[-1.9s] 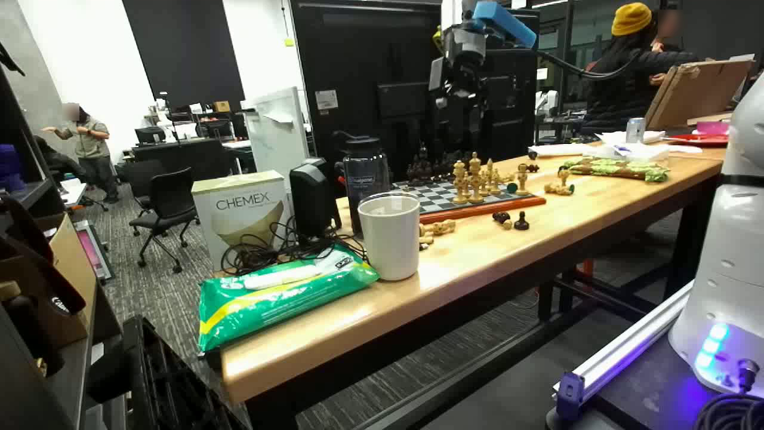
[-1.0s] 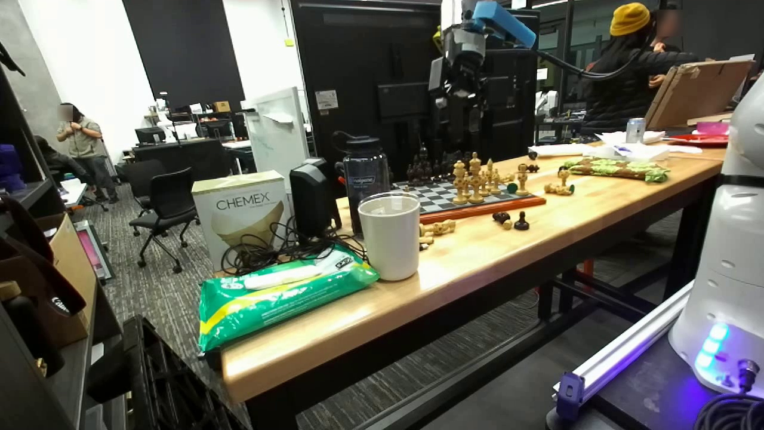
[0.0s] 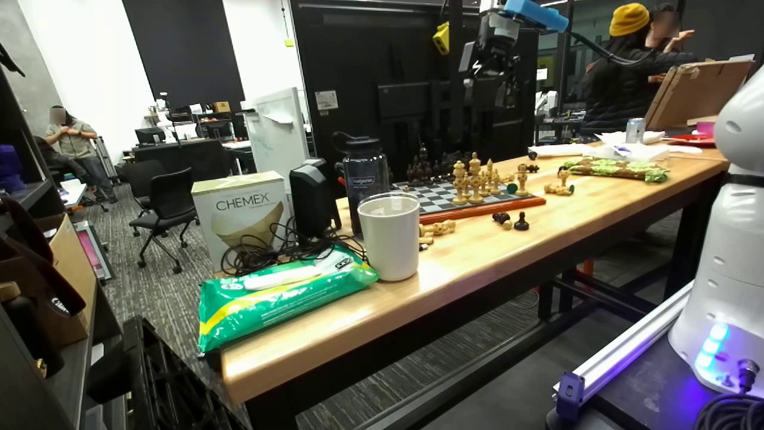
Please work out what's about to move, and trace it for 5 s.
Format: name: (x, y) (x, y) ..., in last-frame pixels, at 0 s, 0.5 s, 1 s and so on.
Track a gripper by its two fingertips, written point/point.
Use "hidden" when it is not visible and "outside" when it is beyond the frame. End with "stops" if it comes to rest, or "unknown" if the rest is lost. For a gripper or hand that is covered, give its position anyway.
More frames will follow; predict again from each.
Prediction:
gripper: (498, 108)/(470, 102) (528, 101)/(498, 102) (548, 110)/(514, 114) (546, 116)/(512, 119) (536, 136)/(503, 135) (530, 152)/(498, 148) (527, 169)/(496, 163) (528, 181)/(498, 173) (519, 185)/(502, 181) (513, 186)/(511, 186) (509, 176)/(506, 176)

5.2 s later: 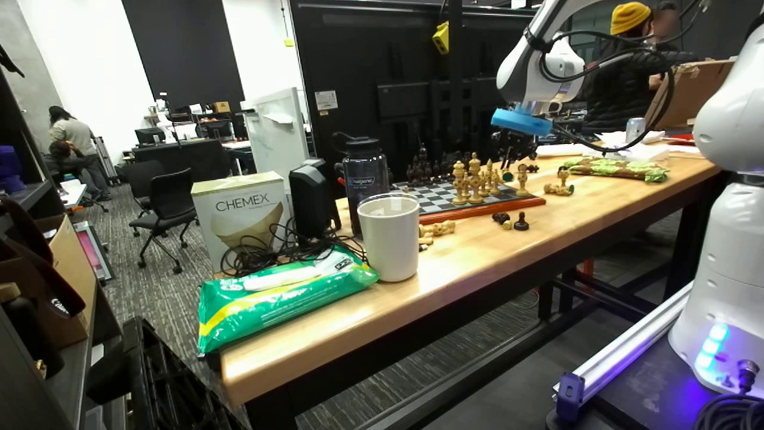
light wooden chess piece with green felt base: (504, 174) (500, 168) (498, 161) (497, 165) (496, 166) (495, 167) (494, 166) (492, 155) (483, 136) (475, 134) (473, 140)
gripper: (505, 170)/(503, 170) (499, 160)/(496, 159) (500, 158)/(498, 157) (495, 157)/(492, 156) (491, 159)/(489, 158) (495, 167)/(493, 167) (498, 165)/(495, 165) (486, 150)/(483, 150) (478, 131)/(475, 131) (475, 134)/(472, 134) (479, 144)/(476, 144)

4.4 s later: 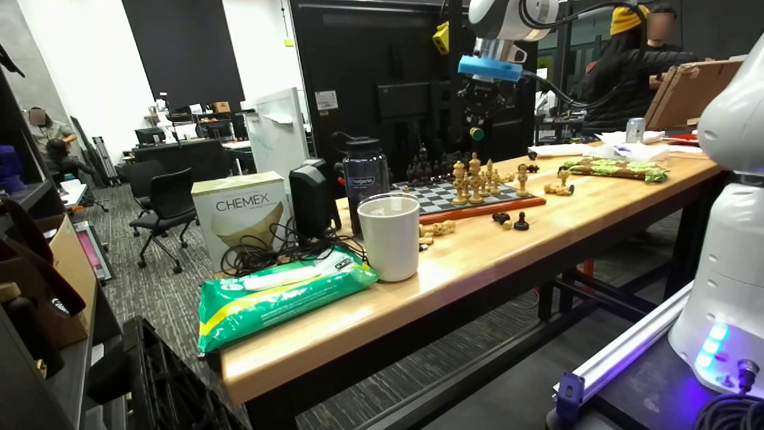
light wooden chess piece with green felt base: (475, 133) (474, 139) (472, 145) (471, 147) (471, 149) (469, 152) (467, 156) (467, 167) stops
gripper: (474, 132)/(471, 132) (480, 143)/(477, 142) (475, 146)/(473, 145) (475, 147)/(472, 146) (475, 148)/(473, 148) (475, 150)/(472, 149) (478, 157)/(476, 157) (480, 167)/(478, 166) (480, 176)/(479, 175) (482, 180)/(478, 177) (482, 178)/(471, 169)

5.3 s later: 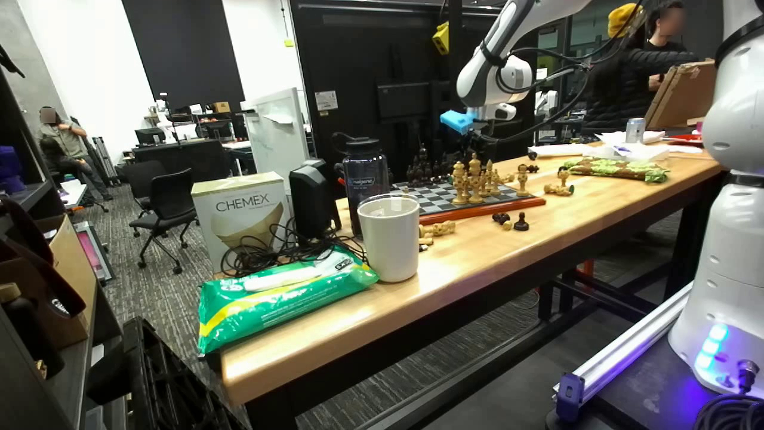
gripper: (481, 176)/(468, 165) (477, 175)/(463, 164) (467, 174)/(453, 163) (467, 177)/(453, 165) (469, 180)/(455, 168) (471, 182)/(457, 171) (472, 185)/(458, 174) (472, 186)/(458, 175) (467, 184)/(460, 180) stops

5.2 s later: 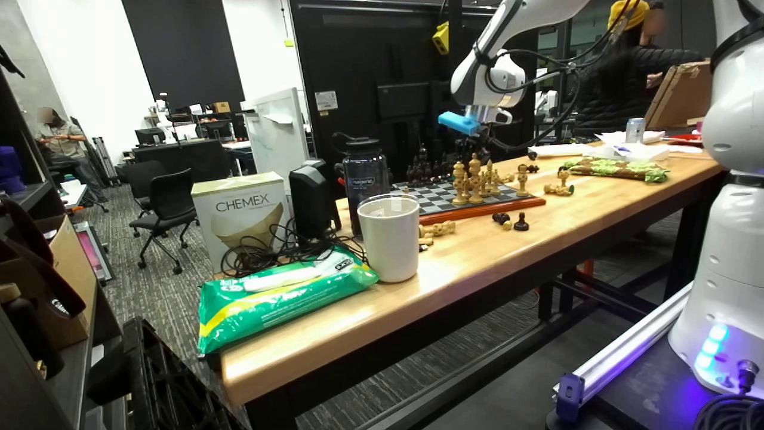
gripper: (468, 177)/(463, 175) (469, 171)/(464, 168) (477, 165)/(471, 163) (481, 162)/(474, 161) (481, 161)/(474, 161) (478, 157)/(471, 157) (474, 162)/(467, 163) (464, 164)/(458, 165) stops

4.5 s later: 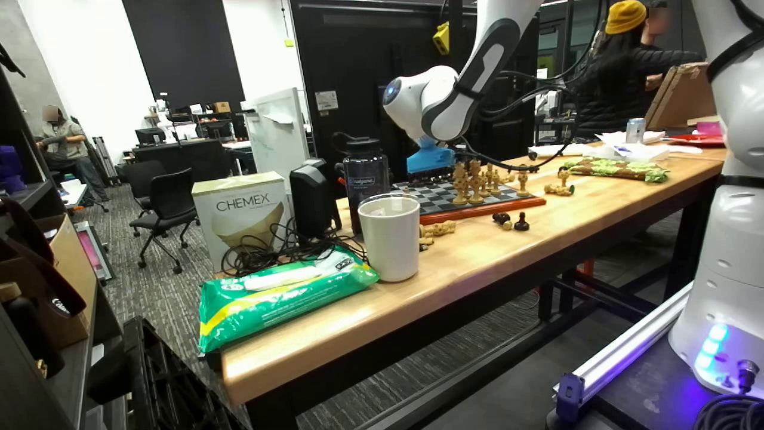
gripper: (464, 166)/(457, 168) (464, 167)/(457, 168) (464, 169)/(457, 170) (467, 169)/(452, 172) (471, 167)/(446, 171) (471, 166)/(446, 170) (473, 164)/(448, 167) (474, 162)/(449, 165) (472, 159)/(448, 161) (472, 152)/(448, 153) (467, 144)/(443, 142)

